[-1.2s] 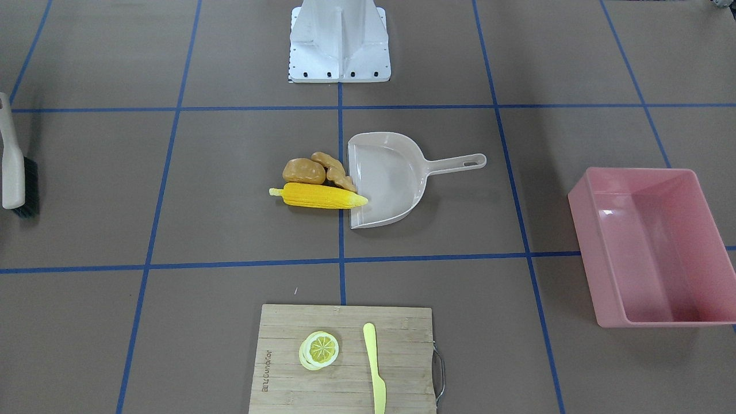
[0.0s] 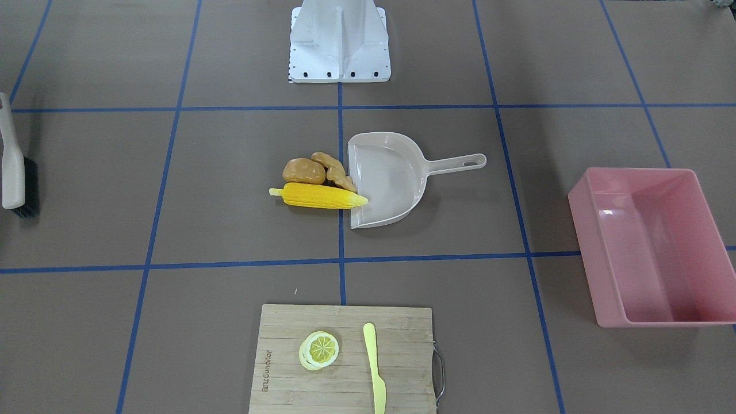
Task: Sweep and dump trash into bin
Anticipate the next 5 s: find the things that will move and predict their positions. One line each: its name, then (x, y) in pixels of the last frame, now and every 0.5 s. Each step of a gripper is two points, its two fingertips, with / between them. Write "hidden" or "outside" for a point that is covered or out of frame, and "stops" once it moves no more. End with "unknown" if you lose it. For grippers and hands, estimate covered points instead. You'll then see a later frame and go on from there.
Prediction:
robot's left gripper: outside outside outside outside/(721, 149) (637, 208)/(594, 177) (523, 199)/(491, 158) (468, 178)/(447, 135) (477, 187)/(462, 151) (458, 174)/(447, 143) (452, 173)/(439, 142) (446, 184)/(433, 152)
robot's right gripper: outside outside outside outside outside outside outside (10, 105)/outside (24, 111)/outside (37, 110)/outside (35, 113)/(4, 117)

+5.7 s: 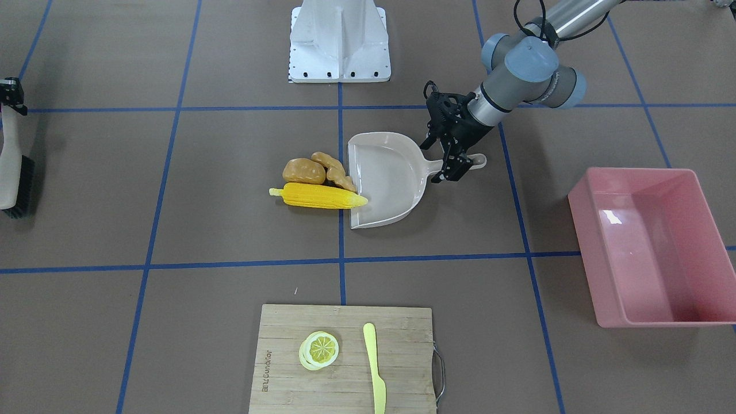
white brush with black bristles: (14, 167) (105, 165) (194, 163) (235, 160) (259, 158) (284, 156) (310, 153) (327, 150) (342, 148) (351, 143) (347, 136)
yellow corn cob: (319, 197) (319, 197) (319, 197) (319, 197) (324, 197) (337, 199) (360, 196) (374, 194) (387, 192) (396, 191) (396, 192)
brown potato: (304, 171) (304, 171) (304, 171) (304, 171) (306, 171) (314, 169) (338, 165) (355, 164) (371, 164) (380, 165) (379, 165)
tan ginger root: (335, 170) (335, 170) (335, 170) (335, 170) (337, 170) (343, 170) (364, 162) (374, 157) (382, 152) stops
robot's right gripper: (32, 111)/(20, 112) (99, 101)/(87, 104) (199, 103)/(187, 105) (247, 99)/(235, 101) (265, 106)/(254, 107) (288, 101)/(277, 102) (313, 97)/(302, 98) (331, 91)/(320, 92) (348, 92)/(337, 94) (352, 90)/(341, 91) (350, 78)/(339, 79)

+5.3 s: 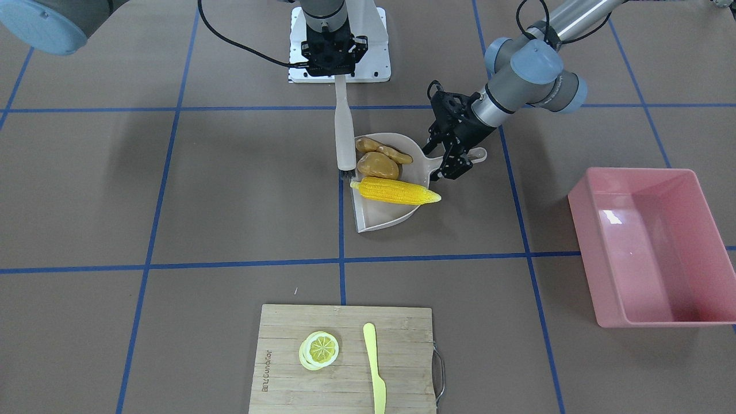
white brush with black bristles: (345, 132) (285, 149) (225, 166) (167, 175) (111, 174) (55, 174) (25, 181) (19, 178) (17, 174) stops
white dustpan: (396, 179) (394, 179) (393, 178) (392, 178) (391, 177) (390, 176) (388, 176) (405, 192) (425, 211) (462, 222) (528, 222)
yellow corn cob: (396, 192) (395, 192) (394, 192) (392, 192) (391, 191) (389, 191) (390, 191) (415, 205) (444, 221) (487, 230) (555, 227)
brown potato: (378, 166) (377, 167) (375, 167) (373, 167) (372, 167) (370, 166) (368, 166) (385, 182) (404, 201) (442, 213) (513, 213)
tan ginger root: (383, 149) (381, 150) (378, 151) (377, 152) (375, 151) (374, 151) (372, 150) (383, 166) (396, 184) (430, 198) (497, 205)
robot's left gripper: (431, 180)/(423, 154) (429, 178)/(423, 159) (428, 177)/(423, 161) (426, 176)/(422, 163) (425, 175)/(421, 163) (424, 174)/(420, 163) (424, 173)/(420, 161) (448, 184)/(440, 172) (473, 198)/(462, 187) (495, 206)/(481, 196) (549, 208)/(530, 202)
robot's right gripper: (347, 73)/(335, 74) (311, 74)/(299, 75) (244, 98)/(232, 99) (169, 116)/(155, 116) (112, 109)/(99, 109) (77, 114)/(64, 115) (44, 122)/(32, 123) (35, 122)/(23, 122) (34, 120)/(23, 120) (35, 120)/(19, 121) (29, 116)/outside

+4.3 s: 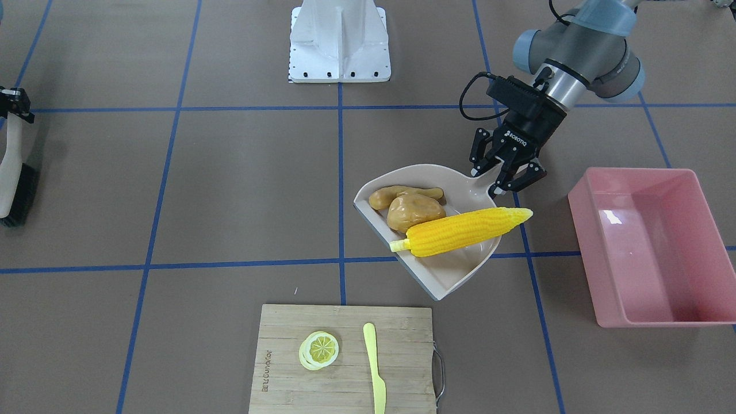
white dustpan: (437, 222) (502, 222) (568, 223) (633, 223) (636, 208) (635, 193) (639, 183) (649, 182) (660, 180) (657, 185) (634, 199)
yellow corn cob: (461, 231) (529, 228) (597, 225) (664, 222) (670, 228) (672, 234) stops
brown potato: (415, 213) (486, 213) (556, 213) (626, 213) hidden hidden hidden hidden hidden (635, 202) (635, 202)
tan ginger root: (404, 195) (471, 202) (538, 209) (606, 216) hidden hidden hidden hidden hidden (627, 232) (627, 232)
robot's left gripper: (483, 205)/(470, 194) (526, 208)/(508, 200) (585, 204)/(565, 199) (609, 182)/(596, 180) (592, 168)/(590, 167) (579, 149)/(589, 149) (601, 140)/(615, 140) (618, 135)/(632, 134) (609, 139)/(618, 136) (596, 152)/(597, 146) (590, 168)/(581, 160)
robot's right gripper: (34, 120)/(22, 121) (36, 117)/(5, 119) (7, 119)/outside outside outside outside outside outside outside stops

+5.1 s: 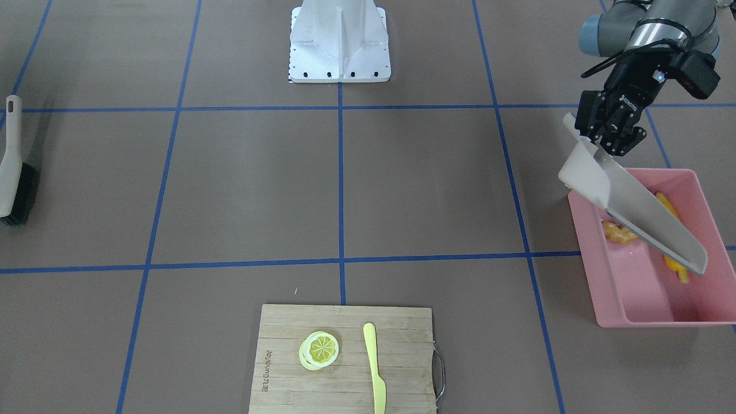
white dustpan: (628, 202) (568, 193) (508, 183) (448, 173) (429, 174) (412, 176) (404, 185) stops
robot's left gripper: (590, 172)/(578, 163) (585, 178)/(567, 169) (557, 182)/(541, 174) (493, 169)/(485, 157) (452, 177)/(448, 165) (445, 187)/(445, 175) (442, 195)/(440, 181) (463, 206)/(455, 172) (568, 227)/(542, 191) outside/(718, 189) outside

